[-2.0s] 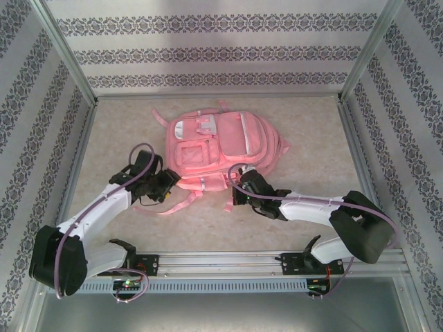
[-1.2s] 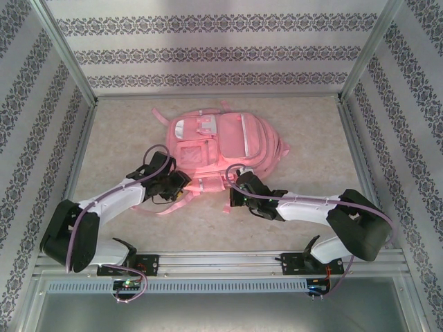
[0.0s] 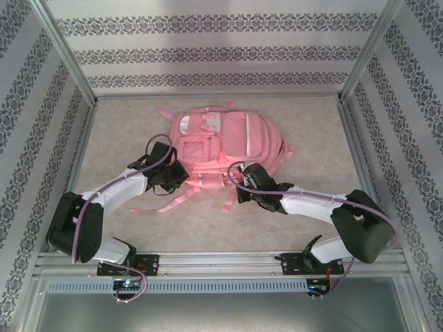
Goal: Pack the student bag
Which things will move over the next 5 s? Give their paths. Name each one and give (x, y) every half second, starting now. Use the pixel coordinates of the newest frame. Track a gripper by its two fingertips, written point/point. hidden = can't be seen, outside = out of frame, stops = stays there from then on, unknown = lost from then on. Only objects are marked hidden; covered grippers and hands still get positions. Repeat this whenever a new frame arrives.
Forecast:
robot's right gripper: (240, 187)/(240, 187) (236, 188)/(238, 188) (237, 188)/(237, 188) (243, 187)/(243, 187) (252, 189)/(253, 189) (240, 186)/(250, 185) (230, 187)/(242, 186) (228, 187)/(240, 186) (232, 187)/(238, 186) (237, 183)/(239, 183) (244, 184)/(246, 184)

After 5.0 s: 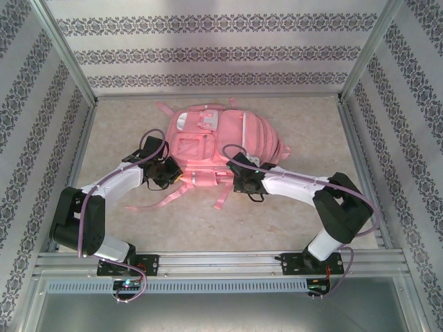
robot's right gripper: (244, 184)/(246, 184) (255, 178)/(260, 181) (249, 174)/(259, 177) (244, 175)/(250, 177) (242, 176)/(248, 177) (249, 180)/(256, 180) (243, 177)/(245, 177) (241, 185)/(244, 185) (242, 182)/(251, 181) (238, 189)/(248, 183) (239, 192)/(247, 186)

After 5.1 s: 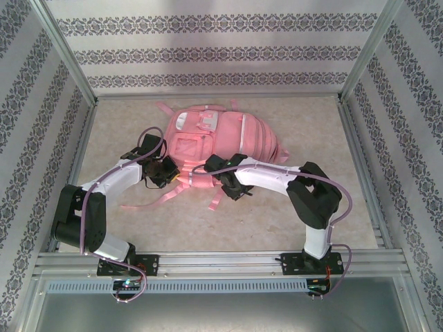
robot's left gripper: (177, 176)/(177, 175) (177, 175)/(177, 175) (177, 175)/(177, 174) (175, 171)/(175, 171) (167, 156)/(177, 145) (175, 177)/(184, 165) (193, 175)/(198, 168) (195, 177)/(200, 170) (200, 171)/(200, 171) (199, 171)/(199, 171) (196, 172)/(196, 172)
robot's right gripper: (239, 192)/(247, 186) (245, 187)/(245, 187) (252, 187)/(253, 187) (259, 185)/(259, 185) (237, 192)/(237, 192) (219, 188)/(219, 188) (215, 185)/(215, 185) (213, 183)/(213, 183) (214, 184)/(214, 184) (227, 189)/(227, 189) (235, 184)/(235, 184)

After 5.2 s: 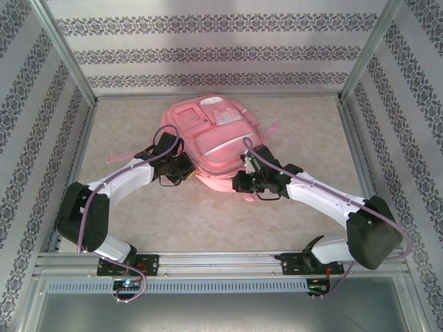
pink backpack: (215, 142) (210, 144) (205, 144) stops
robot's left gripper: (192, 171)/(193, 171) (184, 173)/(184, 172) (173, 176)/(183, 166) (173, 189)/(182, 180) (180, 182)/(189, 174) (178, 181)/(184, 176) (175, 186)/(182, 179) (180, 180)/(184, 175) (182, 175)/(182, 174) (178, 172)/(178, 172) (160, 174)/(168, 164)
robot's right gripper: (234, 185)/(234, 185) (234, 188)/(234, 188) (211, 185)/(211, 185) (201, 189)/(201, 189) (206, 203)/(206, 203) (206, 200)/(207, 200) (205, 194)/(205, 194) (206, 196)/(206, 196) (214, 194)/(214, 194) (223, 193)/(224, 193) (201, 193)/(202, 193)

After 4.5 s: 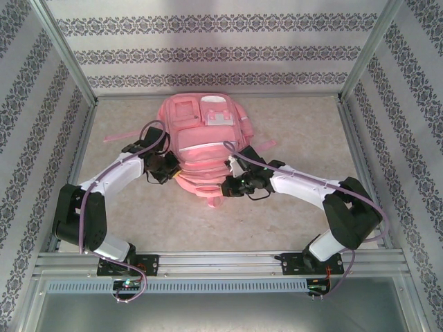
pink backpack: (205, 143) (203, 143) (201, 143) (200, 143) (201, 142) (199, 144) (195, 148) stops
robot's left gripper: (178, 172)/(178, 172) (160, 175)/(168, 165) (169, 187)/(176, 176) (179, 176)/(179, 175) (177, 175)/(177, 175) (174, 174)/(175, 174) (149, 178)/(158, 169) (162, 197)/(169, 183) (170, 193)/(176, 179) (174, 184)/(174, 184) (173, 183)/(173, 182)
robot's right gripper: (223, 193)/(223, 193) (201, 193)/(201, 193) (190, 193)/(191, 193) (192, 193)/(192, 193) (212, 192)/(213, 192) (224, 188)/(225, 188) (200, 199)/(200, 198) (191, 197)/(191, 197) (189, 197)/(190, 197) (192, 198)/(192, 198) (201, 193)/(201, 193)

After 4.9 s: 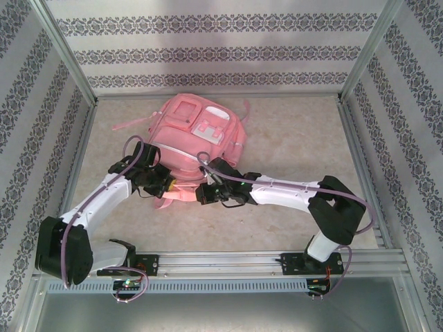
pink backpack: (194, 147) (194, 147) (194, 147) (194, 147) (196, 147) (202, 154) (222, 171) (244, 183) (244, 176) stops
robot's left gripper: (173, 183)/(173, 183) (172, 182)/(172, 182) (170, 182)/(170, 181) (170, 182)/(170, 181) (176, 185)/(176, 185) (195, 187)/(196, 186) (229, 215)/(232, 214) (233, 229)/(235, 229) (217, 212)/(234, 209) (153, 149)/(180, 148) (116, 173)/(141, 168)
robot's right gripper: (198, 195)/(198, 195) (210, 190)/(210, 190) (224, 181)/(224, 181) (232, 175)/(232, 176) (234, 172)/(236, 173) (257, 160)/(270, 164) (276, 165)/(290, 169) (281, 168)/(295, 172) (278, 169)/(303, 176) (275, 136)/(302, 137) (278, 157)/(302, 154)

